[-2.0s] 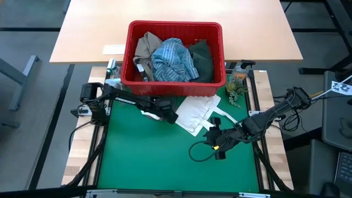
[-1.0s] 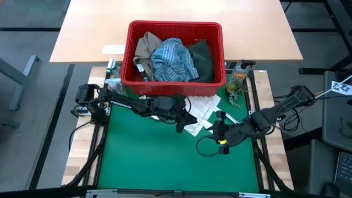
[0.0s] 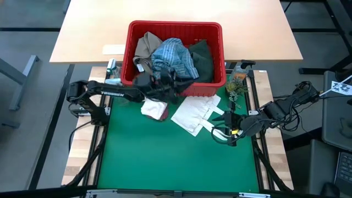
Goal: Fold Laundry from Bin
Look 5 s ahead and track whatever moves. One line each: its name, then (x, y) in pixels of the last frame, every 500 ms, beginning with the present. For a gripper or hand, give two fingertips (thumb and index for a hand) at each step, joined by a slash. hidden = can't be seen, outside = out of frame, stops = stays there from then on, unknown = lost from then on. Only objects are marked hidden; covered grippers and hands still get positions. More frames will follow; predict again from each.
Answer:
human hand: outside outside outside (132, 192)/(138, 186) (128, 182)/(136, 176) (127, 179)/(136, 174) (127, 177)/(136, 172) (128, 175)/(138, 170) (132, 172)/(142, 166) (135, 168)/(146, 162) (141, 169)/(153, 162)
robot's left gripper: (193, 79)/(194, 82) (179, 57)/(181, 59) (159, 42)/(162, 44) (155, 39)/(159, 40) (146, 37)/(152, 38) (145, 35)/(150, 36) (142, 32)/(147, 34) (150, 47)/(155, 49) (150, 46)/(155, 48) (156, 47)/(159, 47) (168, 26)/(168, 26)
robot's right gripper: (212, 127)/(212, 121) (211, 121)/(212, 115) (210, 115)/(212, 109) (207, 103)/(209, 97) (205, 93)/(208, 88) (199, 89)/(201, 84) (195, 87)/(197, 81) stops

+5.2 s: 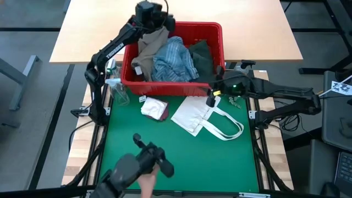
beige trousers: (150, 53) (164, 47) (166, 47) (164, 51) (167, 54) (167, 56) (168, 57) (172, 60) (176, 63) (190, 68) (203, 76)
blue striped shirt: (174, 61) (187, 64) (191, 66) stops
robot's left gripper: (173, 16)/(174, 16) outside outside outside outside outside outside outside outside (172, 23)/(172, 23) (174, 29)/(174, 29)
robot's right gripper: (198, 86)/(200, 80) (208, 79)/(211, 74) (210, 75)/(214, 70) (204, 82)/(207, 77) (206, 92)/(208, 86) (204, 96)/(205, 90) (198, 98)/(199, 92) (195, 92)/(195, 86) (202, 79)/(202, 78) (243, 62)/(243, 62) (252, 72)/(252, 72)

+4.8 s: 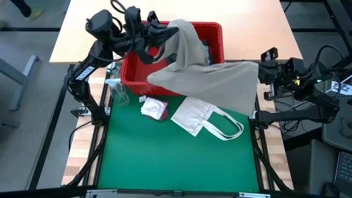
beige trousers: (204, 72) (200, 85) (192, 107) (185, 150) (189, 152) (176, 152) (169, 150) (165, 148) (170, 141) (175, 137) (179, 134)
robot's left gripper: (177, 28)/(177, 28) (160, 42)/(160, 42) (134, 62)/(134, 62) (128, 107)/(128, 107) (141, 124)/(141, 124) (130, 113)/(130, 113) (124, 106)/(124, 106) (132, 102)/(132, 102) (156, 98)/(156, 98) (176, 93)/(176, 93) (181, 86)/(181, 87)
robot's right gripper: (251, 64)/(251, 64) (258, 82)/(257, 82) (251, 86)/(251, 85) (252, 129)/(251, 128) (246, 151)/(245, 151) (235, 158)/(234, 158) (217, 167)/(216, 166) (203, 163)/(203, 163) (206, 134)/(206, 134) (221, 107)/(221, 107) (225, 100)/(226, 99)

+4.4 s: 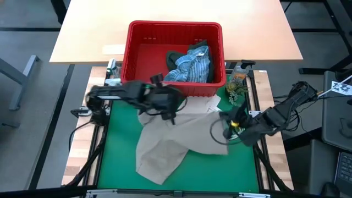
beige trousers: (174, 137) (178, 135) (183, 132) (185, 129) (185, 126) (184, 126) stops
robot's left gripper: (173, 93)/(173, 93) (181, 87)/(181, 87) (189, 78)/(191, 82) (198, 74)/(200, 78) (197, 64)/(199, 69) (183, 73)/(185, 78) (178, 68)/(181, 73) (167, 70)/(170, 74) (168, 98)/(169, 102) (158, 131)/(160, 137) (145, 156)/(147, 161)
robot's right gripper: (218, 112)/(218, 112) (225, 100)/(225, 100) (226, 99)/(226, 99) (226, 100)/(226, 99) (226, 100)/(226, 100) (226, 101)/(226, 101) stops

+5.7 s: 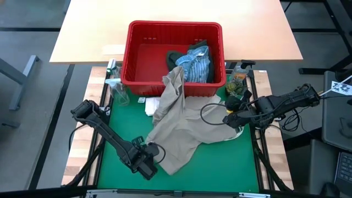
robot's left gripper: (149, 153)/(151, 159) (149, 149)/(149, 150) (138, 142)/(138, 142) (136, 145)/(136, 145) (139, 145)/(139, 145) (142, 147)/(142, 147) (140, 159)/(141, 162) (165, 175)/(166, 178) (171, 177)/(172, 180) (172, 178)/(174, 181) (173, 178)/(175, 180)
robot's right gripper: (226, 103)/(226, 103) (226, 103)/(226, 103) (224, 115)/(224, 115) (228, 110)/(228, 110) (230, 100)/(230, 100) (231, 100)/(232, 98) (229, 113)/(231, 105) (225, 133)/(226, 125) (228, 142)/(227, 134) (229, 146)/(227, 138) (228, 145)/(227, 137)

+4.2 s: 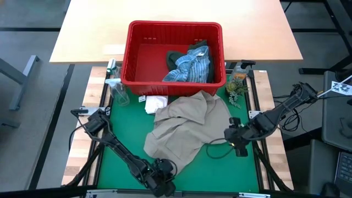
robot's left gripper: (173, 176)/(175, 179) (169, 183)/(170, 186) (175, 176)/(176, 178) (178, 169)/(180, 171) (179, 168)/(180, 169) (176, 174)/(176, 174) (168, 180)/(168, 180) (167, 181)/(167, 181) (167, 180)/(167, 180) (167, 181)/(167, 181) (164, 183)/(164, 183)
robot's right gripper: (228, 145)/(227, 137) (229, 146)/(227, 138) (228, 145)/(227, 137) (227, 145)/(226, 136) (227, 144)/(226, 136) (231, 141)/(230, 134) (234, 139)/(233, 131) (239, 137)/(239, 130) (235, 145)/(235, 137) (232, 142)/(232, 139) (227, 144)/(227, 144)

